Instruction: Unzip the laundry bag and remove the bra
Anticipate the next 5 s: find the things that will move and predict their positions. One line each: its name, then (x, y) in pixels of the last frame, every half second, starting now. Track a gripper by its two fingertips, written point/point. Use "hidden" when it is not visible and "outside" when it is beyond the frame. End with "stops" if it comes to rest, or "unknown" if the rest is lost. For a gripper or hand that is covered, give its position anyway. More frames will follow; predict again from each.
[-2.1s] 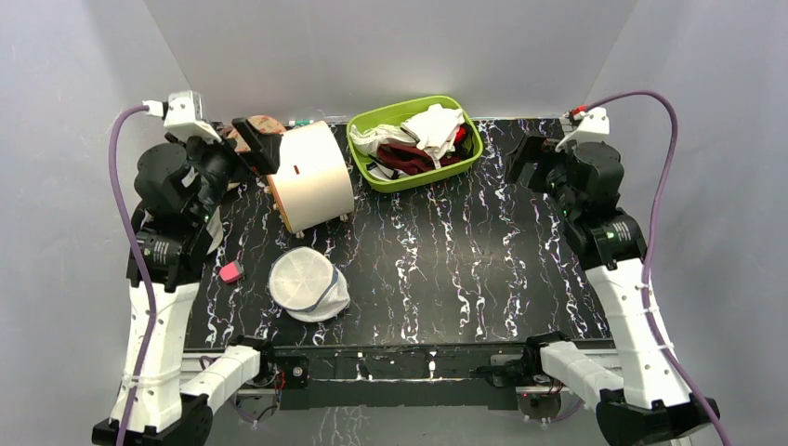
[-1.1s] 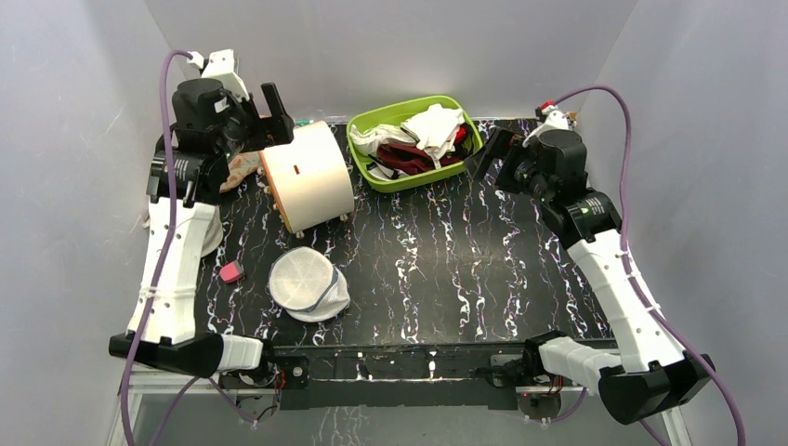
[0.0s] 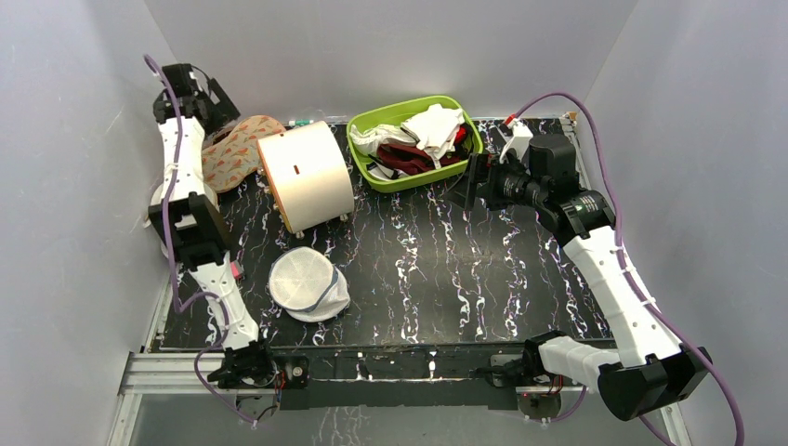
peach patterned laundry bag: (243, 153) (243, 153) (244, 150) (242, 132) (250, 97) (284, 63) (381, 125) (414, 225) (403, 257) (396, 273) (395, 273)
robot's left gripper: (208, 135)/(235, 117) (219, 152)/(244, 139) (236, 158)/(243, 154) (234, 137)/(234, 137) (199, 61)/(199, 61) (279, 49)/(279, 49) (384, 124)/(384, 124) (404, 220)/(404, 220) (392, 257)/(392, 257) (363, 262)/(390, 266) (400, 282)/(411, 309)
robot's right gripper: (445, 195)/(473, 192) (443, 196)/(471, 193) (440, 194)/(467, 195) (441, 194)/(467, 195) (440, 200)/(466, 203) (438, 213)/(463, 216) (449, 238)/(474, 241) (454, 254)/(478, 258) (445, 271)/(466, 277) (433, 277)/(455, 284) (441, 273)/(467, 278)

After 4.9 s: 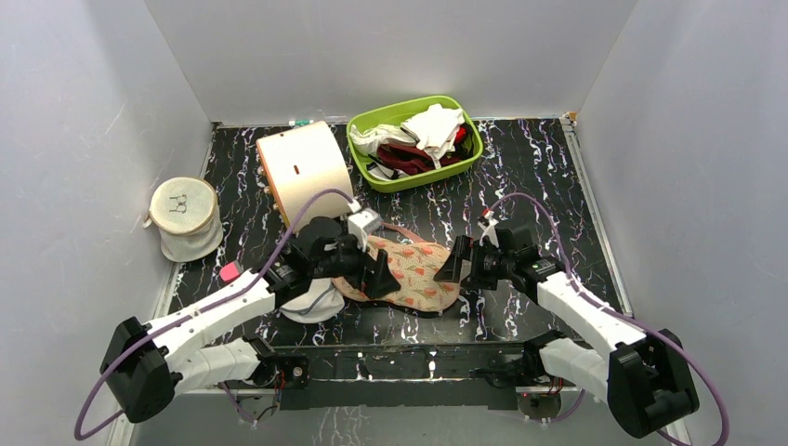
peach patterned laundry bag: (395, 274) (395, 271) (395, 271) (395, 270) (394, 263) (393, 253) (387, 245) stops
robot's left gripper: (381, 269)/(401, 287) (427, 302)/(425, 336) (427, 301)/(427, 329) (434, 299)/(435, 308) (435, 293)/(435, 293) (431, 265)/(431, 265) (422, 252)/(422, 252) (424, 257)/(424, 257) stops
robot's right gripper: (436, 277)/(460, 283) (450, 261)/(476, 266) (454, 257)/(481, 263) (455, 259)/(482, 265) (466, 256)/(494, 265) (465, 244)/(488, 247) (436, 266)/(441, 264) (423, 265)/(427, 264) stops

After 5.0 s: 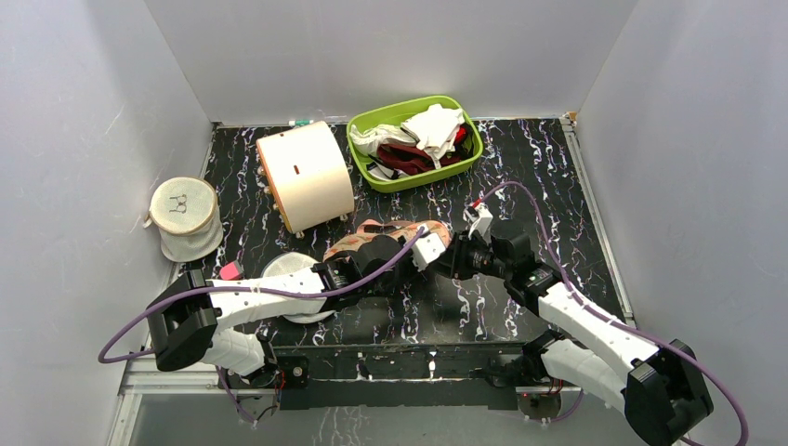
robot's right gripper: (427, 266)/(429, 266) (432, 268)/(433, 268) (441, 264)/(441, 264) (444, 260)/(444, 260) (438, 269)/(438, 269) (441, 263)/(441, 263) (455, 253)/(455, 253) (431, 276)/(437, 274) (426, 275)/(435, 274) (433, 267)/(439, 267) (445, 266)/(448, 266)

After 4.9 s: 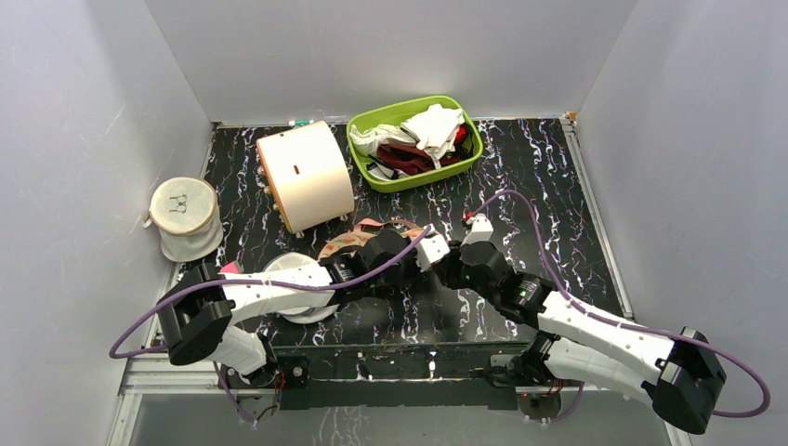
robot's left gripper: (427, 266)/(427, 267) (426, 266)/(427, 267) (426, 266)/(426, 267) (425, 264)/(426, 265) (426, 264)/(426, 265) (426, 264)/(426, 265) (426, 264)/(426, 265) (430, 276)/(430, 276) (425, 276)/(432, 297) (418, 271)/(436, 289) (427, 280)/(441, 294)
robot's right gripper: (436, 267)/(439, 266) (449, 264)/(455, 263) (445, 255)/(456, 253) (440, 268)/(444, 265) (439, 264)/(442, 260) (440, 263)/(440, 263) (445, 260)/(445, 260) (455, 260)/(455, 260) (452, 274)/(452, 274) (446, 283)/(446, 283) (440, 291)/(440, 291)

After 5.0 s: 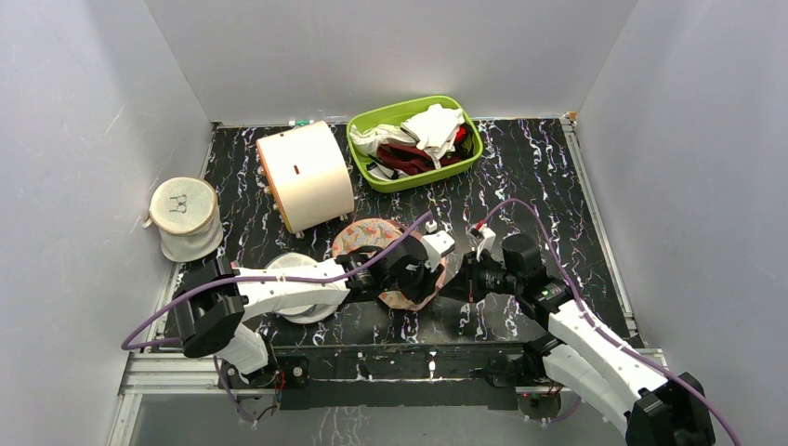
peach patterned laundry bag: (390, 261) (392, 260) (395, 261) (395, 263) (395, 272) (395, 274) (395, 274) (393, 274) (400, 274) stops
robot's left gripper: (428, 284)/(433, 289) (426, 289)/(426, 289) (415, 290)/(415, 290) (403, 296)/(403, 297) (409, 294)/(419, 307) (406, 300)/(414, 309) (409, 306)/(409, 306) (398, 306)/(398, 306) (383, 307)/(388, 311) (404, 297)/(416, 309) (405, 295)/(421, 310)
robot's right gripper: (439, 292)/(439, 292) (439, 290)/(439, 290) (445, 277)/(445, 277) (441, 282)/(441, 282) (420, 311)/(420, 311) (416, 310)/(416, 310) (416, 309)/(416, 309) (423, 302)/(423, 302) stops

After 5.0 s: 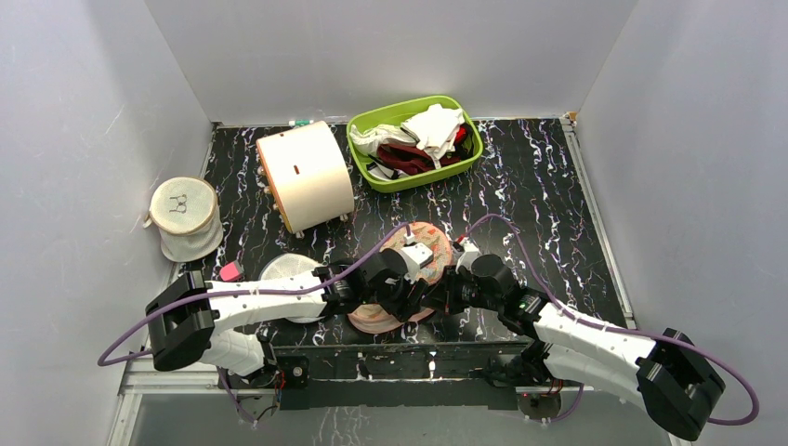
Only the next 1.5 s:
robot's left gripper: (407, 297)/(419, 309) (404, 297)/(413, 306) (400, 301)/(400, 301) (392, 300)/(392, 300)

